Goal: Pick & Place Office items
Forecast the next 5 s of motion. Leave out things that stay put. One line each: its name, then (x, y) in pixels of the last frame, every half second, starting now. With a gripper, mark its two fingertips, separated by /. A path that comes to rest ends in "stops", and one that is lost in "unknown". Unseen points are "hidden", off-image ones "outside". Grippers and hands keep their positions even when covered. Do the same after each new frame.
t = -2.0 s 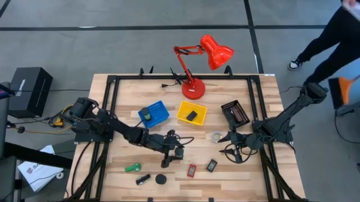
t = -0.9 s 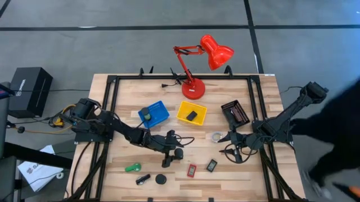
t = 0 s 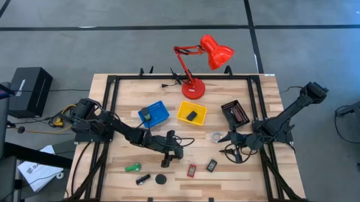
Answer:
small jar with black lid: (179, 153) (180, 150) (174, 135) (164, 117) (159, 111) stops
robot's left gripper: (183, 149)/(182, 157) (184, 145)/(183, 154) (177, 130)/(178, 138) (165, 106)/(168, 113) (155, 103)/(159, 109) (158, 101)/(163, 106) (158, 102)/(163, 108) (158, 103)/(164, 109) (157, 99)/(163, 106) (160, 110)/(163, 118) (166, 128)/(167, 137)

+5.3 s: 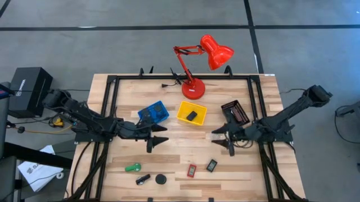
robot's right gripper: (212, 142)/(212, 134) (208, 171)/(203, 162) (214, 172)/(208, 165) (213, 171)/(209, 165) (212, 169)/(208, 164) (208, 147)/(205, 142) (196, 122)/(194, 116) (189, 111)/(190, 107) (188, 116)/(190, 108) (189, 119)/(190, 113) (197, 133)/(197, 126)

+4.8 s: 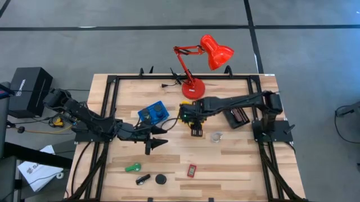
clear tape roll: (217, 137) (217, 137) hidden hidden hidden hidden hidden (221, 137) (231, 127) hidden hidden
robot's right gripper: (193, 126)/(193, 120) (211, 138)/(210, 131) (217, 144)/(216, 137) (220, 148)/(219, 141) (215, 146)/(214, 139) (213, 145)/(214, 140) (215, 143)/(215, 142) (226, 138)/(226, 138) (231, 130)/(232, 130) (236, 120)/(236, 120) (232, 117)/(233, 116)

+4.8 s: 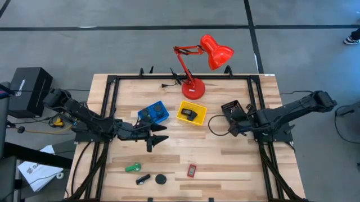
robot's left gripper: (167, 128)/(169, 136) (167, 128)/(169, 136) (167, 128)/(169, 136) (166, 141)/(164, 151) (176, 153)/(172, 167) (184, 161)/(181, 174) (184, 171)/(179, 185) (179, 179)/(173, 193) (178, 179)/(172, 193) (172, 180)/(166, 192) (167, 176)/(162, 187)
robot's right gripper: (234, 118)/(234, 117) (231, 118)/(234, 115) (228, 117)/(231, 114) (220, 140)/(221, 135) (219, 145)/(218, 140) (216, 140)/(217, 136) stops

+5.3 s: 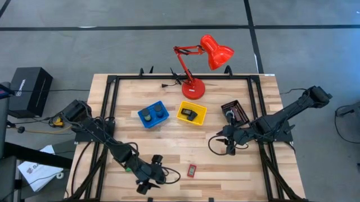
wide jar with black lid: (161, 179) (161, 179) (162, 177) (163, 175) (168, 166) (169, 147) (163, 128) (155, 114) stops
robot's left gripper: (165, 176)/(160, 188) (165, 174)/(161, 185) (165, 174)/(162, 184) (167, 170)/(164, 180) (171, 161)/(171, 170) (171, 140)/(172, 149) (164, 117)/(167, 125) (154, 109)/(159, 115) (155, 111)/(160, 116) (154, 111)/(160, 117) (154, 108)/(160, 114)

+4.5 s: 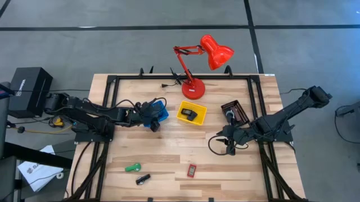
red rectangular stamp: (192, 171) (192, 171) (192, 171) (192, 171) (192, 171) (192, 171) (192, 171) hidden hidden hidden (190, 146)
robot's left gripper: (154, 111)/(160, 117) (154, 108)/(160, 114) (156, 108)/(161, 114) (163, 127)/(166, 134) (165, 130)/(167, 136) stops
robot's right gripper: (216, 140)/(217, 135) (216, 140)/(217, 135) (216, 140)/(216, 135) (216, 140)/(216, 135) (214, 137)/(215, 133) (204, 143)/(204, 139) (198, 176)/(195, 172) (195, 180)/(190, 175) (194, 177)/(187, 171) (192, 173)/(188, 169) (194, 156)/(193, 154)

